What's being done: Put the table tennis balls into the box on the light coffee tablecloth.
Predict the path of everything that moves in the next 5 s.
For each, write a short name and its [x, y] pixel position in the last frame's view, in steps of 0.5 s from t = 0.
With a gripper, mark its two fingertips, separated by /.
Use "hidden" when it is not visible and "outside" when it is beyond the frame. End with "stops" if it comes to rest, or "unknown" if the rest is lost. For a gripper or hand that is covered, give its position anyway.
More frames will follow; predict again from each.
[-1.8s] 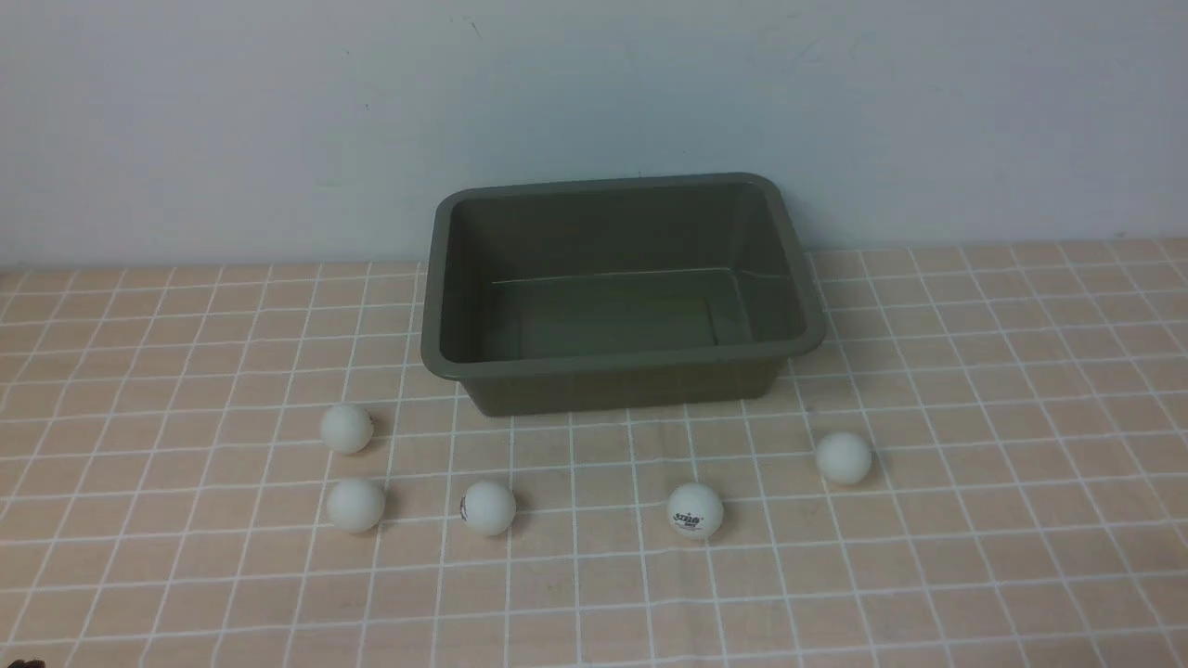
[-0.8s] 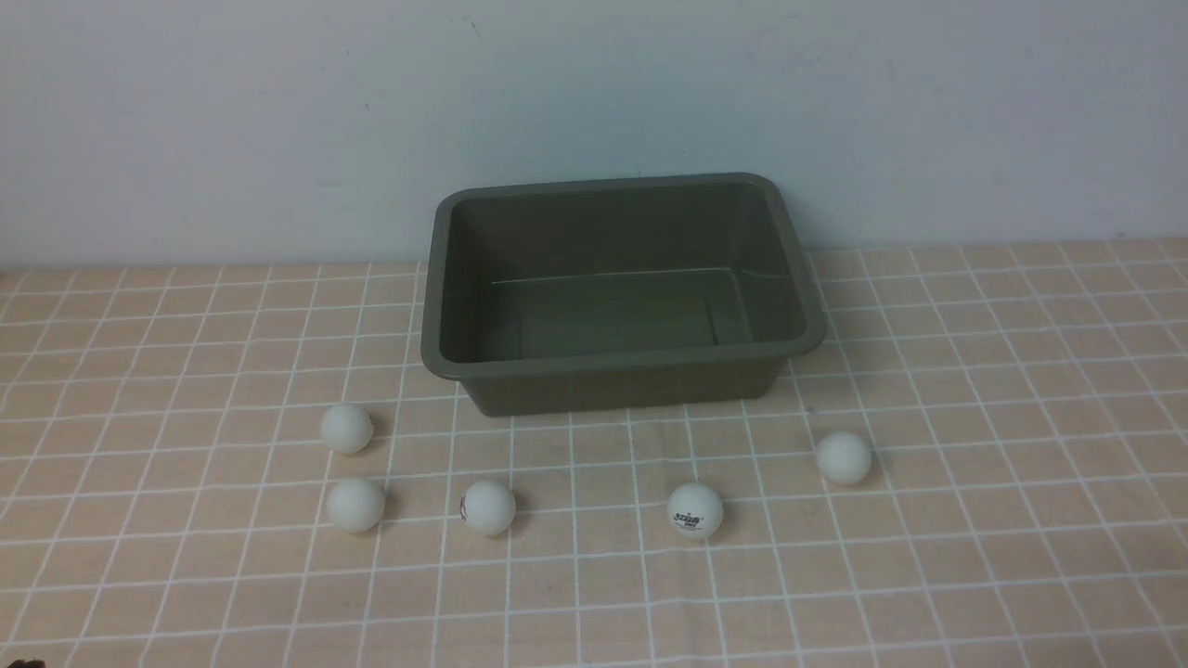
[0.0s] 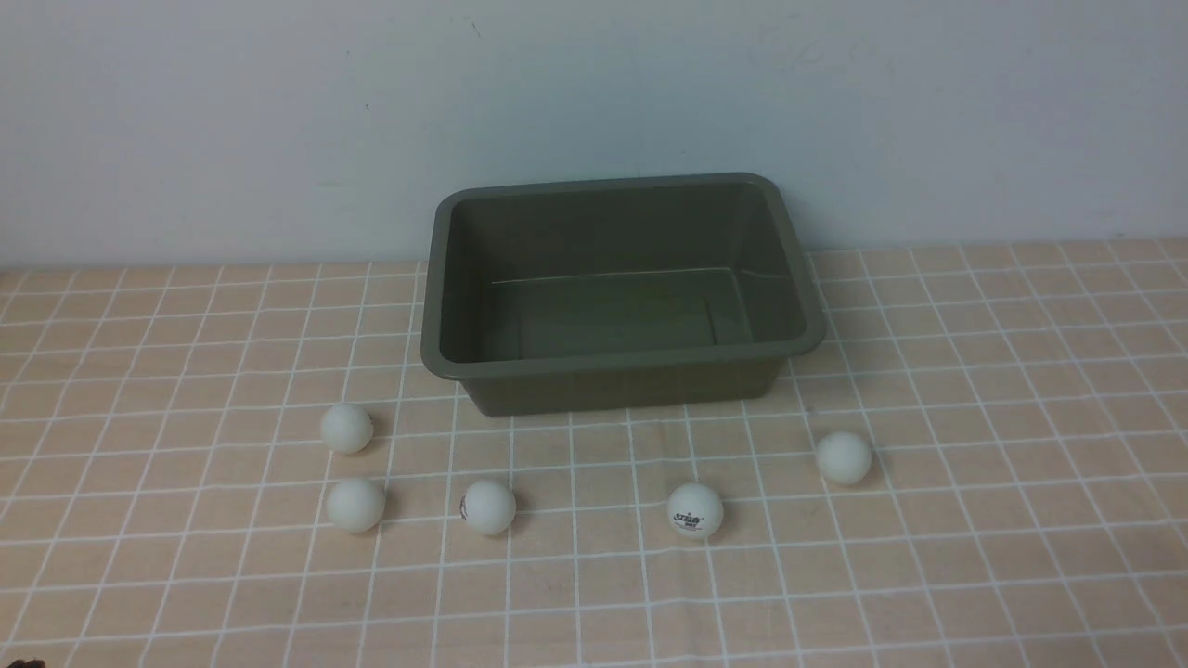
robot's left gripper: outside outside outside [15, 600]/[15, 600] outside [89, 479]/[89, 479] [208, 441]/[227, 449] [263, 423]/[313, 431] [275, 452]/[324, 454] [315, 440]/[359, 461] [328, 473]/[371, 492]

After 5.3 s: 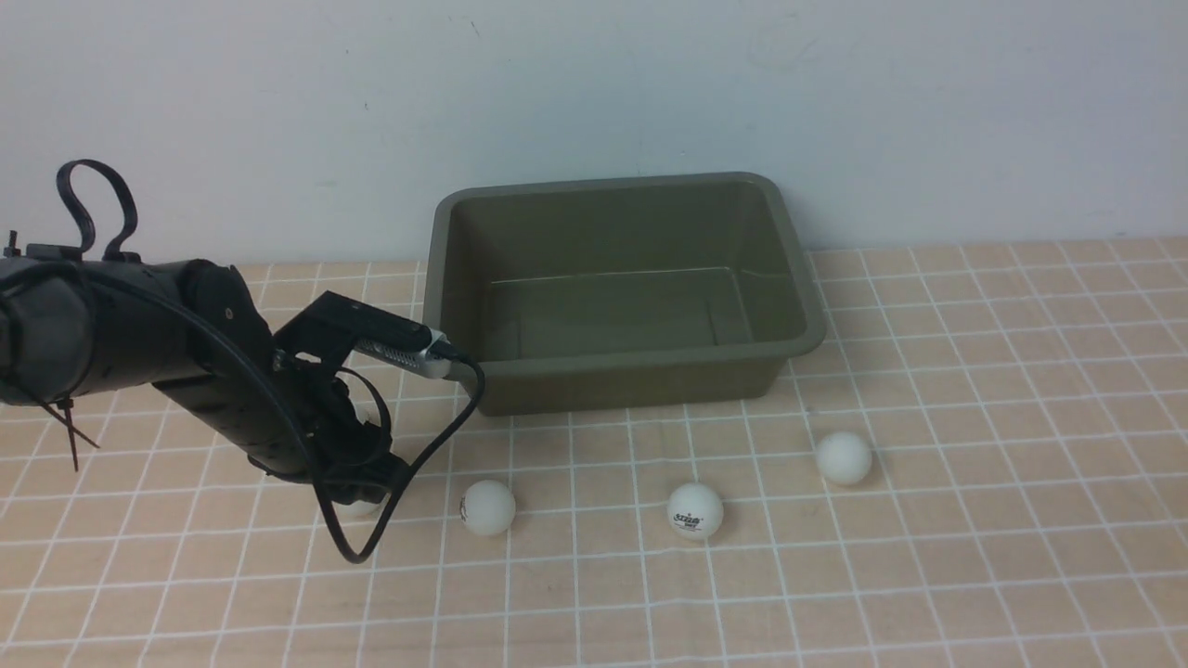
white table tennis ball: [364, 490] hidden [512, 306] [511, 317] [506, 305] [499, 278] stops
white table tennis ball: hidden hidden [345, 429] [345, 429] [345, 429] [345, 429] [345, 429] [345, 429] [345, 429] [342, 423] [415, 327]
robot's left gripper: [343, 475]/[384, 494] [383, 462]/[424, 475] [483, 277]/[516, 292] [432, 221]/[473, 238] [362, 179]/[363, 179] [259, 380]/[262, 383] [285, 383]/[334, 407] [321, 402]/[370, 409] [315, 393]/[368, 402] [325, 428]/[374, 436] [370, 249]/[414, 261]

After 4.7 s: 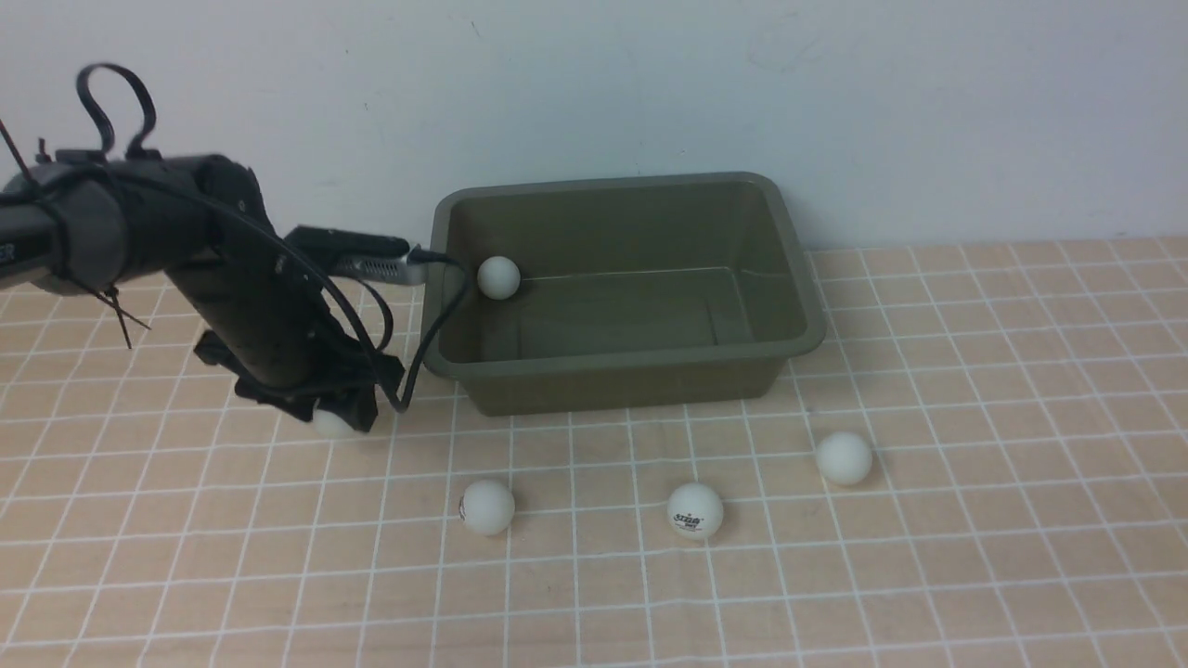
white table tennis ball: [340, 412] [465, 270] [521, 342] [553, 369] [560, 369] [562, 369] [564, 369] hidden hidden [564, 369] [564, 369]
robot's left gripper: [320, 411]/[366, 420] [459, 235]/[495, 246] [486, 240]/[530, 259] [417, 124]/[438, 124] [360, 458]/[366, 461] [405, 456]/[449, 473] [433, 464]/[489, 485] [435, 486]/[490, 506] [495, 481]/[539, 501] [589, 266]/[626, 291] [568, 195]/[623, 223]

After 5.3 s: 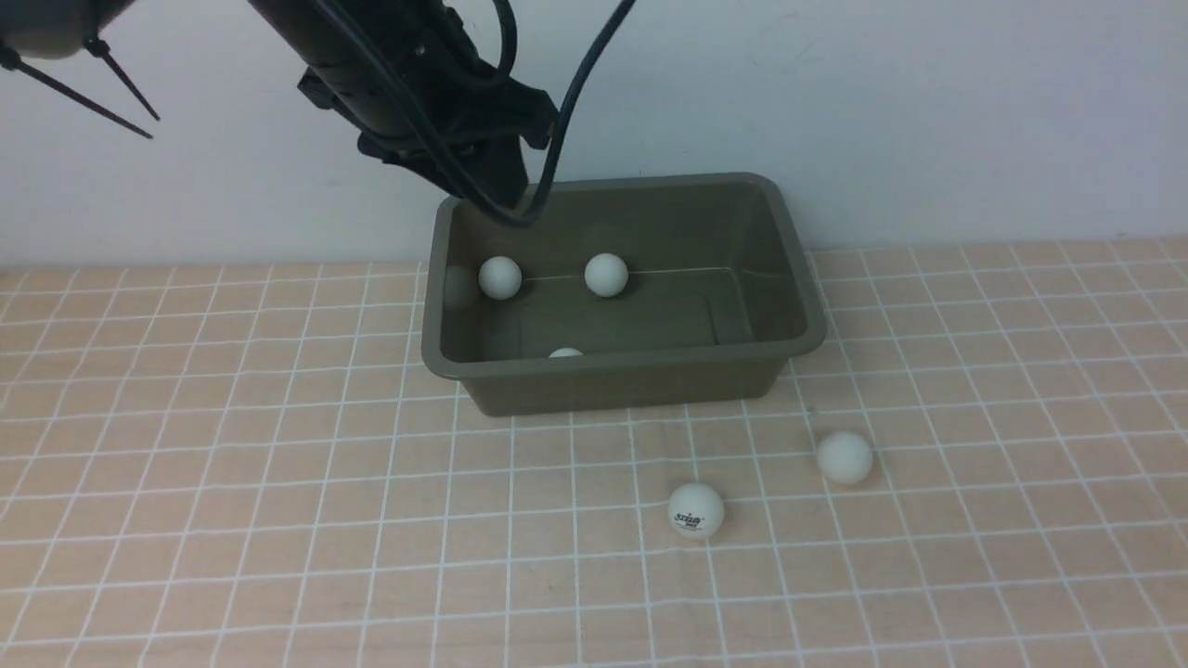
white table tennis ball: [605, 275] [614, 278] [644, 277] [679, 275] [658, 276] [633, 278] [641, 278] [652, 277] [660, 276] [651, 276] [648, 276]
white table tennis ball: [845, 458] [845, 458] [845, 458] [845, 458] [845, 458] [845, 458] [814, 386] [782, 308] [752, 247] [743, 294] [731, 314]
robot's left gripper: [471, 184]/[514, 194] [410, 355]/[410, 355] [405, 414]/[405, 414] [398, 309]/[398, 310] [396, 314]/[397, 315] [393, 324]/[393, 324] [375, 311]/[376, 311] stops
robot's right gripper: outside outside [1141, 428]/[1142, 427] [973, 381]/[974, 381] [849, 433]/[898, 405] [839, 431]/[891, 405] [819, 470]/[861, 450] [829, 358]/[866, 339] [733, 266]/[766, 252] [726, 187]/[766, 165] [847, 96]/[860, 89]

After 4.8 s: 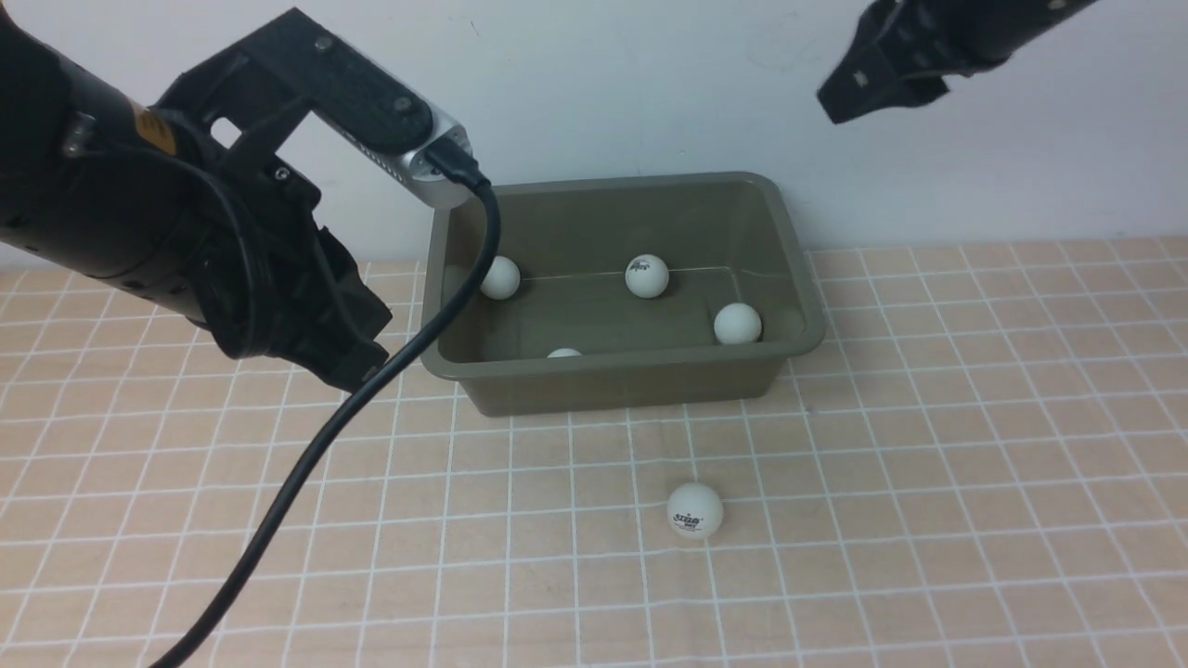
white table tennis ball: [737, 325] [720, 293] [725, 293] [728, 295] [728, 298] [726, 300] [724, 304] [724, 306] hidden [720, 310] [720, 310]
white table tennis ball: [694, 510] [694, 510] [694, 510] [694, 510] [694, 510] [694, 510] [694, 510] [696, 509] [698, 466] [674, 289] [667, 306]
robot's right gripper: [832, 109]/[859, 93] [846, 130]/[846, 130] [809, 431]/[809, 431] [699, 460]/[706, 454] [687, 460]/[717, 437] [676, 498]/[724, 460] [670, 506]/[714, 471] [677, 505]/[708, 481] [674, 459]/[704, 434] [653, 279]/[684, 250] [658, 253]/[707, 215]

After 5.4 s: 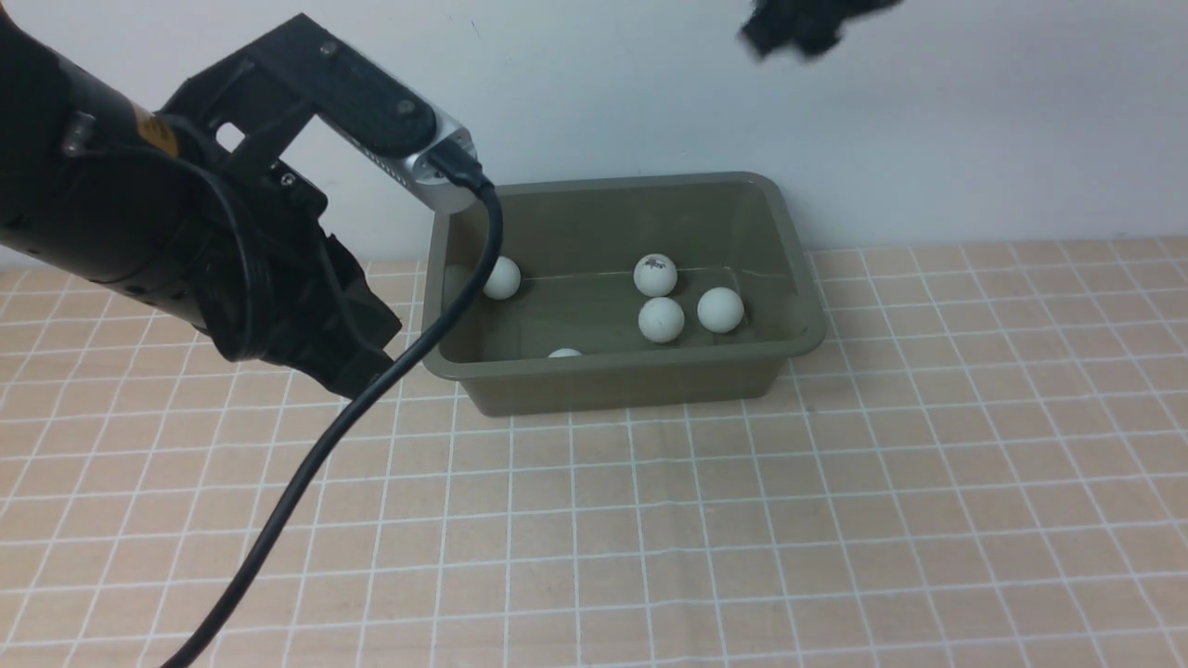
white table tennis ball: [661, 319] [637, 300] [627, 300] stops
robot's left gripper: [382, 333]/[382, 333] [418, 317]/[418, 317] [434, 305]/[434, 306] [454, 304]/[454, 305] [462, 303]/[462, 304] [503, 262]/[504, 262] [521, 236]/[521, 236] [154, 28]/[154, 28] outside [40, 564]/[40, 564] outside
robot's right gripper: [778, 13]/outside outside outside outside outside stops

